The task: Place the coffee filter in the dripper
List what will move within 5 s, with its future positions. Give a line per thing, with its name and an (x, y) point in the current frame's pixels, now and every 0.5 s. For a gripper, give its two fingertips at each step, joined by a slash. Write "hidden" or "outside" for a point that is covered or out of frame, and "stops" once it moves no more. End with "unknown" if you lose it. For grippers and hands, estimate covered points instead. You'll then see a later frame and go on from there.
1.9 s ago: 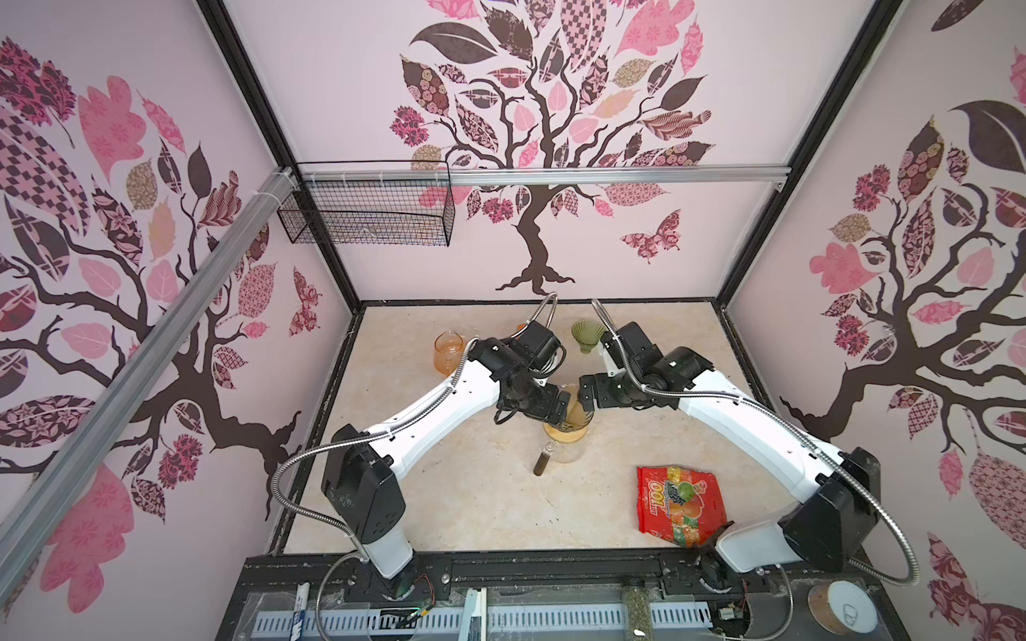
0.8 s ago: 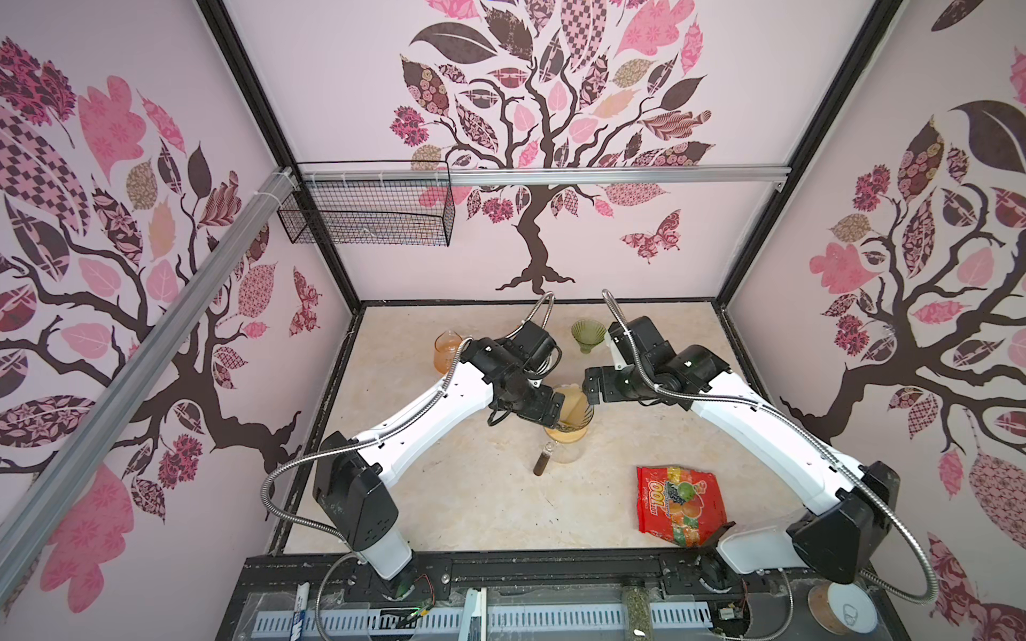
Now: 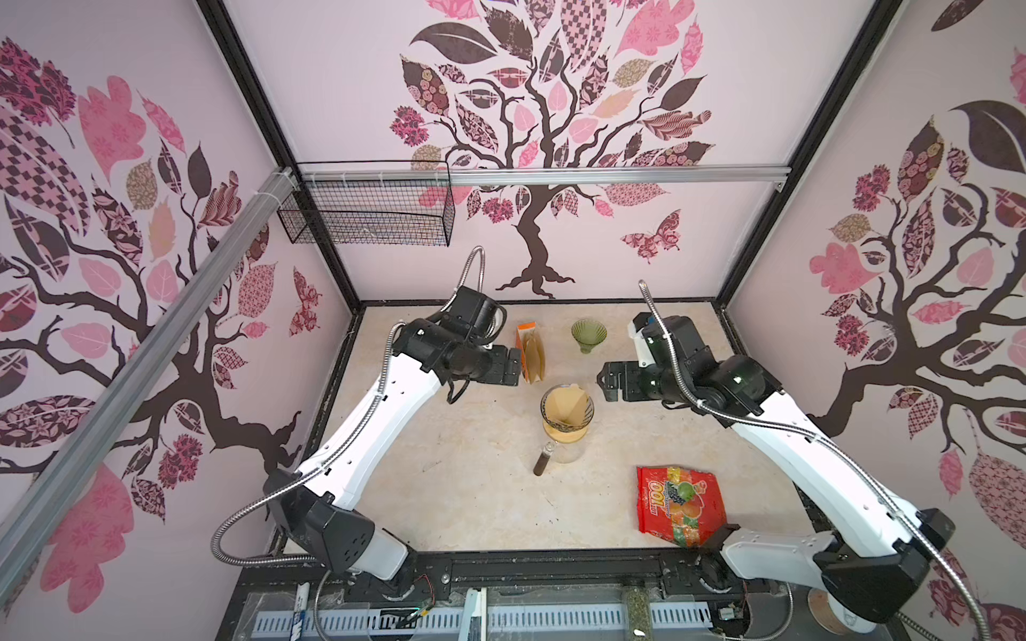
orange glass pitcher: hidden hidden (451, 354) (451, 354) (451, 354) (451, 362) (456, 381) (472, 412) (488, 429) stops
left gripper: (519, 362)/(516, 383) (490, 354)/(485, 368) (461, 346)/(454, 352) (454, 343)/(446, 348) (452, 343)/(446, 348) (449, 350)/(443, 356) (451, 368)/(445, 375) (462, 400)/(455, 408) (474, 420)/(465, 428) (480, 425)/(466, 434) (482, 405)/(465, 418)

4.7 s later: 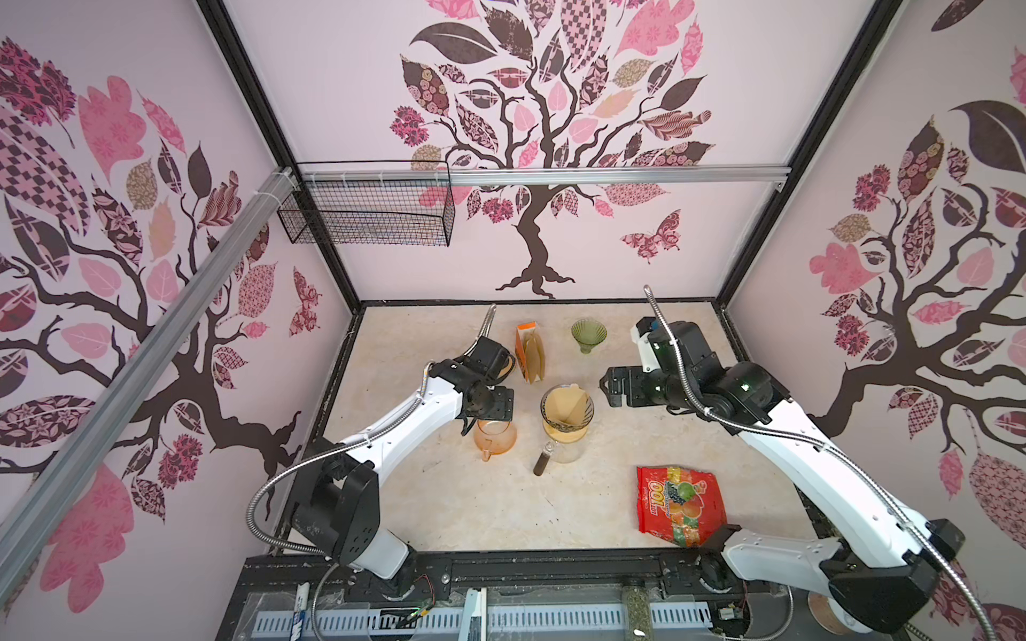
wooden ring holder: (499, 362) (499, 362) (499, 362) (499, 362) (499, 361) (499, 359) (499, 359) (494, 357) (485, 361) (476, 364) (492, 405)
left gripper: (481, 425)/(463, 434) (482, 392)/(467, 407) (484, 365)/(472, 383) (491, 361)/(481, 376) (492, 359)/(486, 367) (492, 356)/(487, 362) (492, 356)/(487, 362) (486, 353)/(481, 361) (474, 357)/(469, 365) (462, 362)/(457, 369) (479, 402)/(475, 410)
right gripper: (600, 385)/(611, 405) (604, 382)/(617, 406) (609, 380)/(623, 408) (615, 381)/(629, 411) (616, 383)/(630, 412) (614, 388)/(628, 417) (614, 389)/(628, 418) (614, 389)/(628, 418) (612, 385)/(626, 414) (609, 381)/(624, 410) (606, 373)/(624, 405)

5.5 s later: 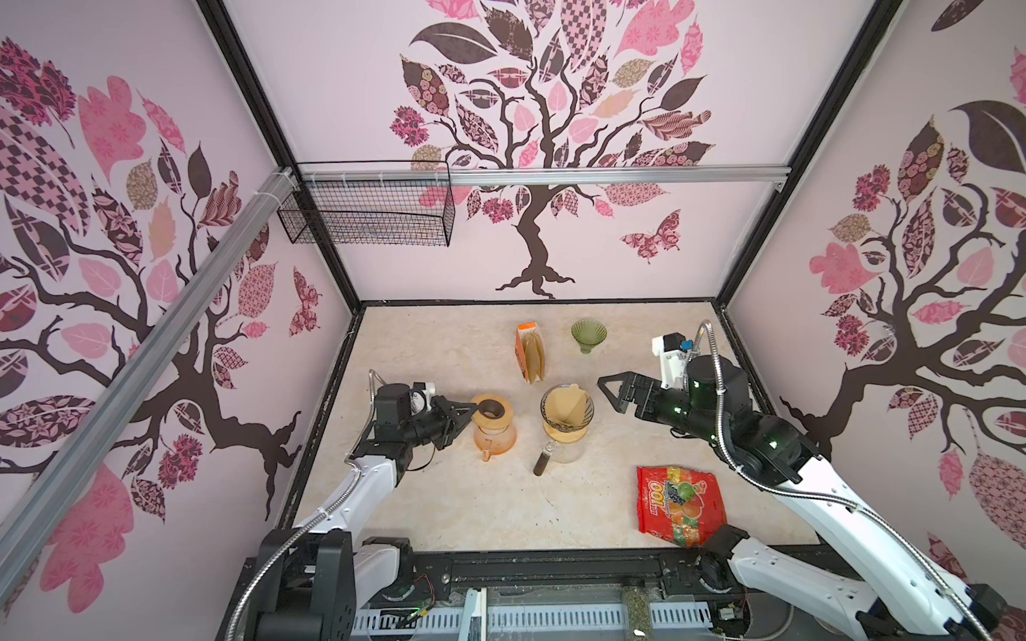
left gripper: (479, 407)/(475, 413) (482, 407)/(476, 415) (483, 409)/(476, 415) (483, 412)/(475, 421) (479, 413)/(474, 425) (477, 413)/(472, 424) (468, 410)/(463, 421) (471, 391)/(465, 402) (471, 386)/(466, 399) stops
right gripper: (598, 380)/(617, 410) (597, 381)/(616, 411) (595, 383)/(616, 412) (595, 383)/(616, 412) (595, 383)/(616, 412) (595, 383)/(615, 412) (594, 384)/(613, 413) (590, 372)/(609, 399) (581, 342)/(593, 366) (587, 327)/(595, 346) (596, 317)/(604, 330)

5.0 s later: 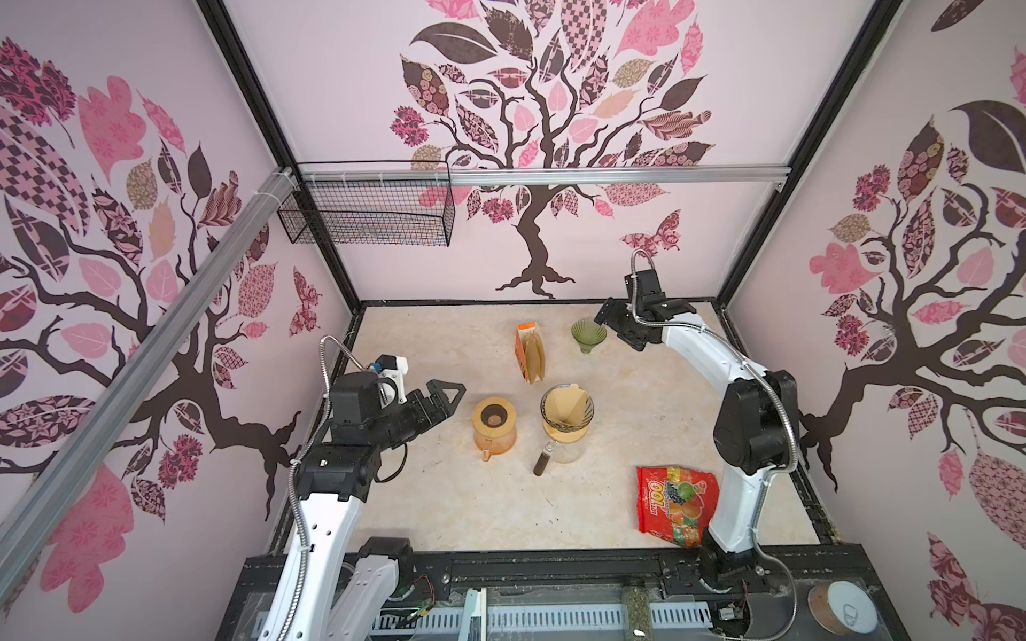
green glass dripper: (588, 335) (588, 335) (588, 335) (588, 335) (587, 335) (592, 326) (601, 292) (594, 286) (545, 319) (508, 358) (495, 388)
left gripper: (465, 385)/(459, 401) (465, 385)/(459, 401) (463, 385)/(457, 401) (463, 385)/(457, 401) (462, 387)/(456, 401) (463, 388)/(457, 403) (463, 391)/(457, 405) (467, 400)/(461, 415) stops
right gripper: (596, 317)/(604, 330) (592, 329)/(601, 338) (592, 330)/(601, 340) (593, 330)/(600, 340) (594, 331)/(599, 339) (599, 324)/(603, 332) (610, 295)/(615, 303) (603, 293)/(610, 301) (556, 322)/(562, 329) (522, 355)/(527, 363) (510, 380)/(515, 388)

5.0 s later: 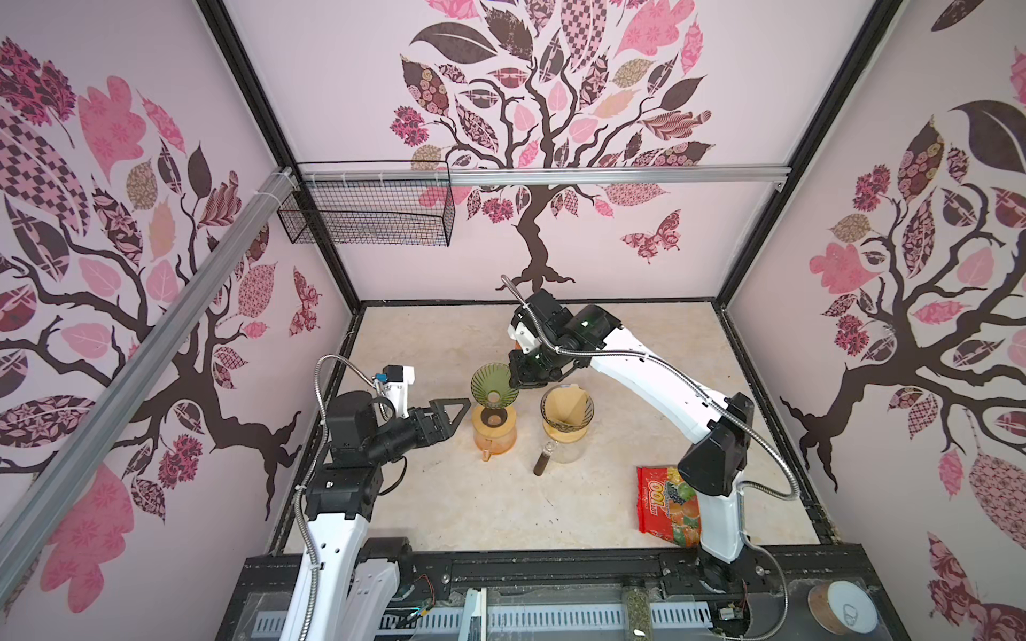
green glass dripper: (495, 388) (495, 404) stops

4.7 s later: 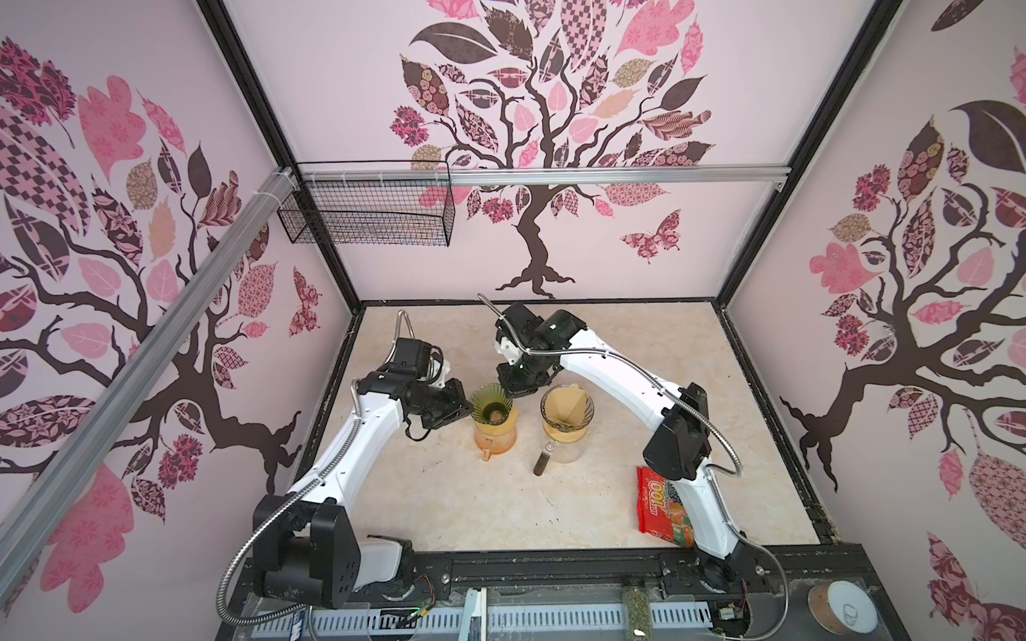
left gripper: (475, 407)/(471, 413) (475, 406)/(472, 412) (476, 404)/(473, 411) (477, 404)/(474, 410) (478, 404)/(475, 410) (478, 403)/(475, 410) (479, 402)/(475, 409) (475, 396)/(471, 403) (469, 389)/(464, 397) (465, 386)/(459, 396) (467, 397)/(460, 409)
right gripper: (503, 391)/(508, 399) (505, 392)/(510, 400) (507, 392)/(512, 400) (509, 392)/(514, 400) (510, 391)/(515, 399) (510, 392)/(515, 400) (511, 392)/(517, 400) (510, 383)/(517, 392) (510, 371)/(518, 381) (525, 346)/(533, 355) (531, 329)/(539, 338)

